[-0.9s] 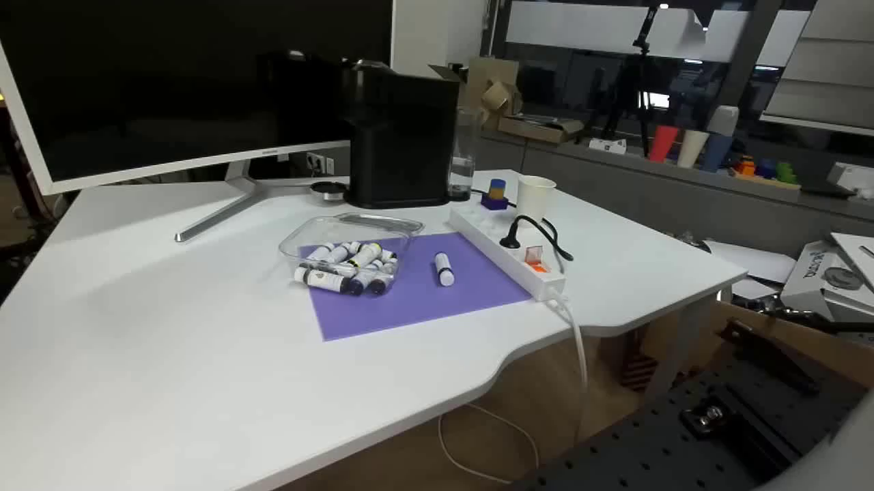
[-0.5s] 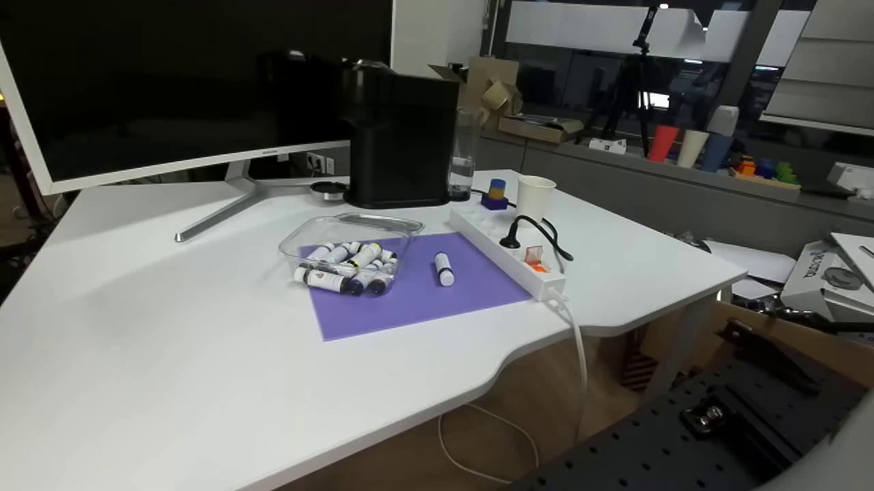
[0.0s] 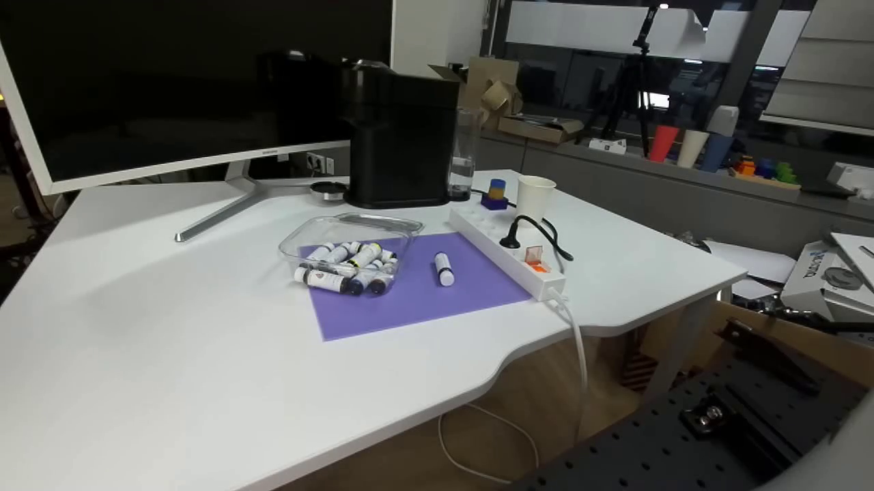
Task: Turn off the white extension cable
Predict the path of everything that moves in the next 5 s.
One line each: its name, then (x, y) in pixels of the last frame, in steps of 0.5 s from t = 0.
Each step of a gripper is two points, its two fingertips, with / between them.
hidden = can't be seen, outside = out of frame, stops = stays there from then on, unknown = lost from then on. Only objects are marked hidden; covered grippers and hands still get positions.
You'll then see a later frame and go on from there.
gripper: outside outside (494, 97)/(434, 98) (564, 162)/(508, 167) (564, 164)/(511, 171) (582, 204)/(537, 218) (577, 247)/(558, 254) (555, 249)/(555, 249) (552, 248)/(552, 248) (553, 245)/(553, 245) (554, 253)/(554, 253)

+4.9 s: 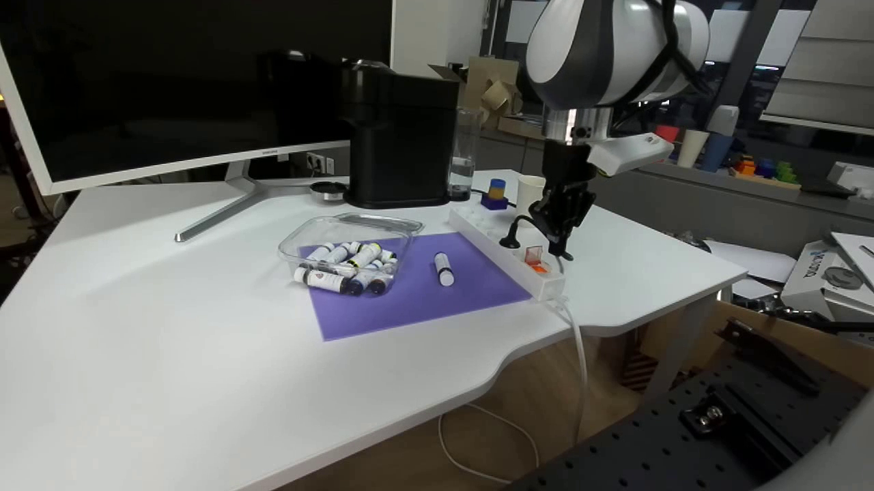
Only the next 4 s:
gripper: (556, 251)/(555, 251) (548, 254)/(548, 254) (539, 260)/(539, 260) (540, 264)/(539, 264) (538, 266)/(538, 266) (537, 266)/(536, 266) (534, 245)/(534, 246) (554, 184)/(537, 190) (585, 131)/(544, 142)

